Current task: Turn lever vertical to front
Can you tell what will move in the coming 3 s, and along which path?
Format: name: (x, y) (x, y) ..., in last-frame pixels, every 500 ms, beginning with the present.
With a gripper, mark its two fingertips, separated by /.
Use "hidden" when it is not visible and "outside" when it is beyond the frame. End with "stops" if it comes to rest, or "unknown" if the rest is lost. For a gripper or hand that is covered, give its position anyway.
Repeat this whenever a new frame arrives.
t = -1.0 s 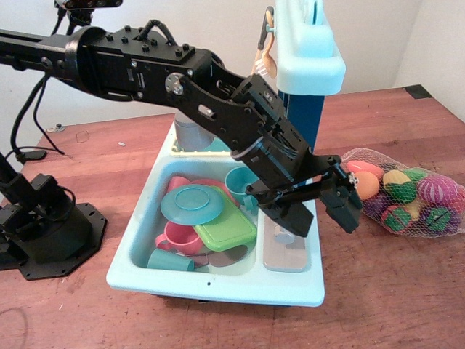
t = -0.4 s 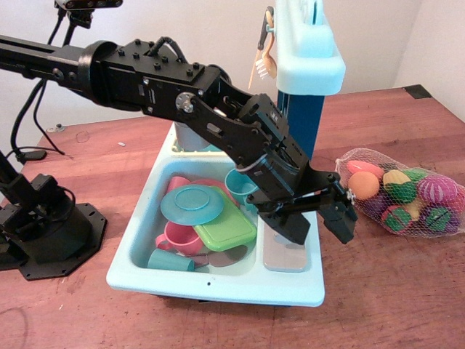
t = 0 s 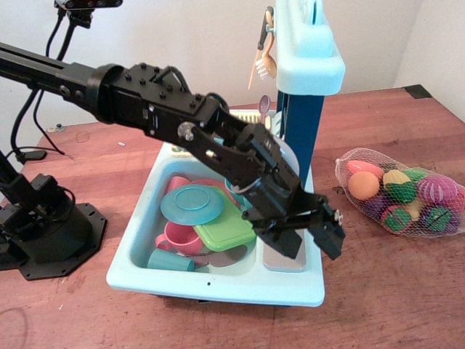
black robot gripper: (294, 257)/(335, 258) (254, 256)/(288, 255) (250, 260)/(281, 259) (230, 255)/(260, 252) (211, 250)/(239, 245) (191, 245)/(218, 238) (187, 244)/(214, 237)

